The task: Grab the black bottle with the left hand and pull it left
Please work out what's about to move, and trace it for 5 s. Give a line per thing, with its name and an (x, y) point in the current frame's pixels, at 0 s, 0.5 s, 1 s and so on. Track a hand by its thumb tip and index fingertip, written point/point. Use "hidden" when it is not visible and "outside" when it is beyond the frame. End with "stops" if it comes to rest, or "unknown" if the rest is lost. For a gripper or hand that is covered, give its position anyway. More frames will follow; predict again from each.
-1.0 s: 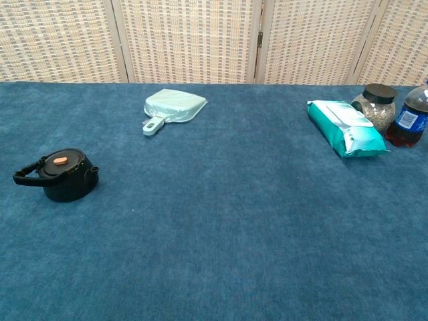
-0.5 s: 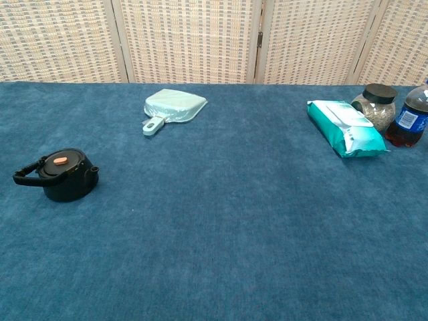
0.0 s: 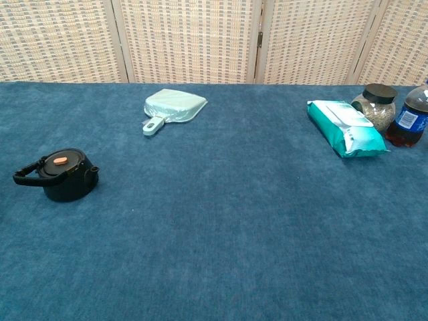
left robot hand: outside (0, 189)/(40, 114) (47, 193)/(89, 122) (65, 188)/(102, 121) (51, 182)/(82, 119) (32, 187)/(65, 143) (21, 191)/(44, 161) (18, 193)/(32, 169) (18, 195)/(28, 173) (19, 200)/(29, 178) (22, 207)/(30, 186)

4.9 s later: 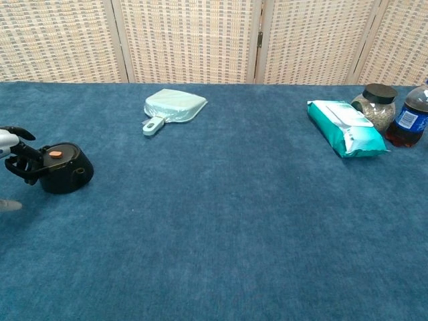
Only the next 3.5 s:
black kettle: (59, 169) (58, 169) (57, 172) (56, 175) (48, 181) (31, 171) (12, 160) (6, 156)
left robot hand: (21, 206)/(31, 185) (22, 214)/(29, 193) (26, 218)/(21, 199) (35, 209)/(12, 187) (55, 184)/(13, 167) (39, 135)/(2, 132) (18, 119)/(0, 110) (9, 123)/(0, 108)

